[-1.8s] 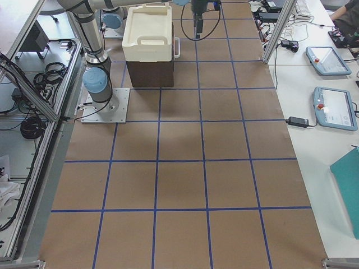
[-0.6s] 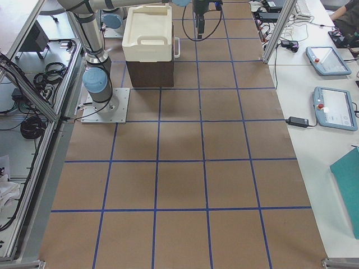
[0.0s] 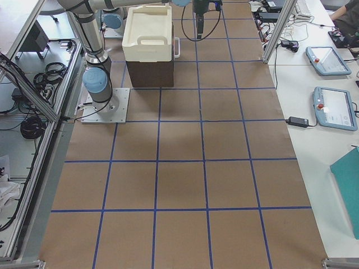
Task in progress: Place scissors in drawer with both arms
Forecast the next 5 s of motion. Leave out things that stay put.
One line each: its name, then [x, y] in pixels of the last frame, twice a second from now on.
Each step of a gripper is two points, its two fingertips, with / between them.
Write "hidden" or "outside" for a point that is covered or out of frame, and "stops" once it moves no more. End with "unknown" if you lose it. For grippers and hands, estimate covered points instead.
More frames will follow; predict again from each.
robot's left gripper: outside outside/[198, 0] [201, 2]/[202, 8] [205, 4]/[205, 11] [209, 4]/[208, 11] [209, 6]/[208, 12] [208, 7]/[208, 12] stops
robot's right gripper: [199, 28]/[197, 38] [199, 27]/[193, 36] [197, 29]/[187, 35] [197, 36]/[185, 40] [195, 42]/[183, 43] [193, 44]/[181, 44] [190, 46]/[178, 45] [189, 47]/[177, 46] [187, 49]/[176, 47] stops

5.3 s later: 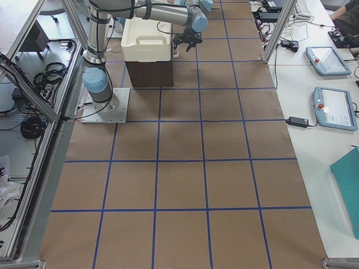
wooden drawer with white handle: [160, 50] [163, 50] [166, 50] [169, 50] [171, 50] [175, 50] [178, 50] [181, 50] [183, 50] [185, 50] [186, 51]
robot's left gripper: [207, 8]/[207, 10] [208, 3]/[208, 5] outside outside outside outside outside stops
robot's right gripper: [186, 52]/[174, 49] [187, 52]/[175, 50] [193, 51]/[181, 51] [196, 51]/[184, 52] [198, 50]/[187, 52] [201, 50]/[190, 52] [206, 49]/[195, 52] [207, 49]/[196, 52] [210, 50]/[199, 53] [212, 49]/[201, 52] [214, 50]/[203, 53]

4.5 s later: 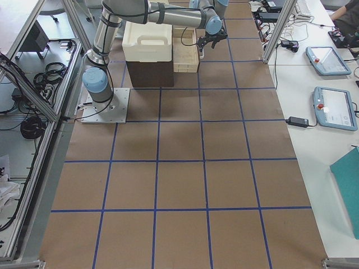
orange-handled scissors: hidden hidden hidden hidden hidden hidden hidden [188, 14] [188, 24] [188, 33] [187, 40]
robot's left gripper: outside outside outside outside outside [188, 2]/[186, 4] [187, 7]/[182, 8] [190, 13]/[185, 13] [192, 24]/[187, 24] [190, 37]/[185, 36] [191, 43]/[186, 43]
robot's right gripper: [212, 49]/[201, 52] [214, 50]/[203, 53] [215, 50]/[204, 54] [215, 48]/[205, 52] [217, 40]/[207, 45] [215, 30]/[209, 40] [209, 26]/[209, 37] [210, 27]/[213, 38] [209, 29]/[211, 40] [204, 32]/[206, 42] [201, 33]/[203, 44]

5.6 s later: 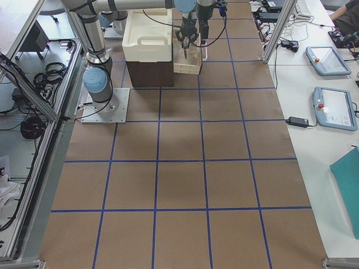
robot's left gripper: [188, 48]/[183, 47] [186, 49]/[181, 48] [189, 48]/[178, 47] [191, 47]/[177, 46] [199, 39]/[185, 39] [208, 18]/[194, 21] outside outside outside outside outside

